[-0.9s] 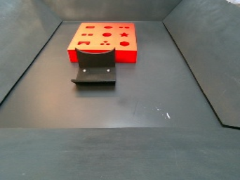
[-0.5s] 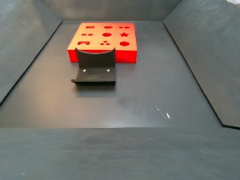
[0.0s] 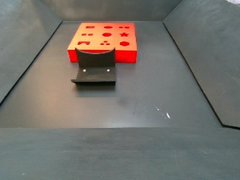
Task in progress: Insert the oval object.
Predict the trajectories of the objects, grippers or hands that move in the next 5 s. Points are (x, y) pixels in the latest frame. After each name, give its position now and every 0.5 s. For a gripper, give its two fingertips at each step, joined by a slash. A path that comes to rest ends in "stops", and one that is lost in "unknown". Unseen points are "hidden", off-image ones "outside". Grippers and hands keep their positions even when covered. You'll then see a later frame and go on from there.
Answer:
yellow oval peg: hidden hidden hidden (111, 3) (107, 5) (104, 7) (106, 9) (111, 8) (106, 8) (108, 12) (108, 14)
robot gripper: outside outside outside outside outside outside (105, 1)/(105, 0) outside outside outside (108, 11)/(108, 8)

